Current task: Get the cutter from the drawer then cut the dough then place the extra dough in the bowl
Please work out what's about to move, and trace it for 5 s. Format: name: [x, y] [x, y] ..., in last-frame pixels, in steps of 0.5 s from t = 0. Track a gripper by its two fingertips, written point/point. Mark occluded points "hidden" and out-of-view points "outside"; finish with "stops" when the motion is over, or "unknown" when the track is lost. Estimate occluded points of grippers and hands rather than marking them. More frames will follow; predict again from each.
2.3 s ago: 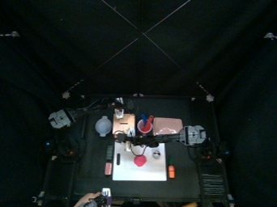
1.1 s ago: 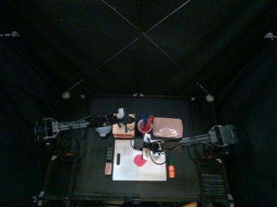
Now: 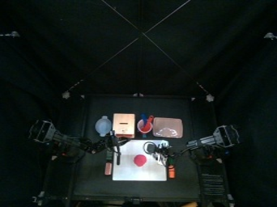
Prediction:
small metal cutter: [156, 154] [156, 154] [153, 155] [145, 158] [141, 160] stops
left gripper: [129, 141]/[127, 138] [128, 140]/[127, 139] [127, 140]/[126, 139] [125, 140]/[124, 139] [124, 140]/[123, 139] [124, 140]/[123, 139] [124, 140]/[123, 139] [125, 141]/[124, 139] [126, 142]/[125, 139] [132, 143]/[129, 138] [135, 142]/[132, 138]
right gripper: [154, 157]/[157, 151] [155, 156]/[157, 152] [151, 157]/[153, 153] [143, 161]/[144, 156] [140, 162]/[140, 157] [139, 162]/[140, 157] [139, 162]/[140, 157] [139, 163]/[140, 157] [140, 162]/[140, 156] [143, 160]/[143, 153] [147, 155]/[147, 149]

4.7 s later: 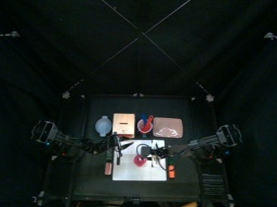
left gripper: [134, 143]/[131, 138] [135, 142]/[133, 138] [138, 155]/[138, 151] [137, 163]/[137, 158] [135, 162]/[135, 157] [136, 163]/[136, 157] stops
right gripper: [145, 159]/[145, 151] [149, 153]/[148, 148] [147, 155]/[147, 151] [144, 162]/[143, 158] [145, 163]/[144, 158] [144, 162]/[143, 157] [143, 162]/[143, 157] stops

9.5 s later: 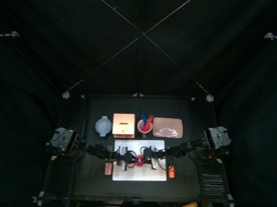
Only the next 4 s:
left gripper: [138, 161]/[138, 159] [137, 162]/[137, 158] [136, 163]/[136, 157] [136, 165]/[136, 158] [137, 162]/[136, 156] [134, 161]/[134, 155] [133, 158]/[133, 154] stops
right gripper: [142, 162]/[142, 158] [140, 163]/[140, 157] [139, 164]/[138, 155] stops

